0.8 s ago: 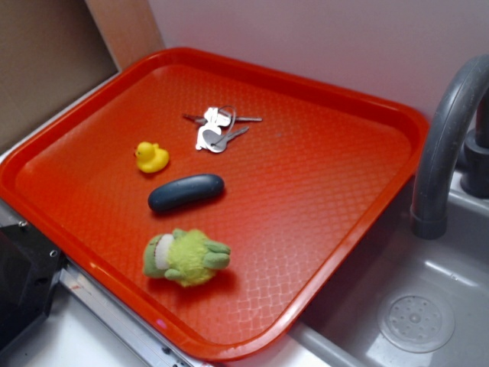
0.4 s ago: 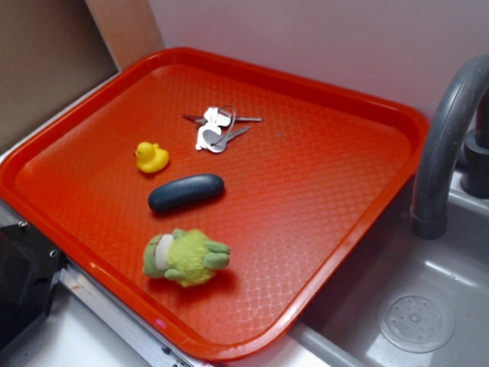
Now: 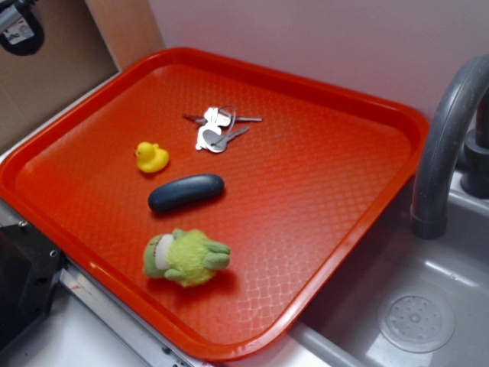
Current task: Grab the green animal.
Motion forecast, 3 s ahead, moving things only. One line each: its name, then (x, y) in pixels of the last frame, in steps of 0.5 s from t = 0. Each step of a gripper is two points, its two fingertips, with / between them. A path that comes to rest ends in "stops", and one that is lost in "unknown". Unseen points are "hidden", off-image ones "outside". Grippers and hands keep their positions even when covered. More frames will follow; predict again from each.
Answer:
green plush animal: (186, 258) (186, 258) (186, 258) (186, 258) (185, 251) (175, 236) (167, 163)
black robot gripper: outside (107, 145)/(140, 93) (136, 200)/(168, 150) (172, 267)/(201, 218) (189, 279)/(208, 240) (185, 266)/(199, 231) (181, 187)/(192, 154)

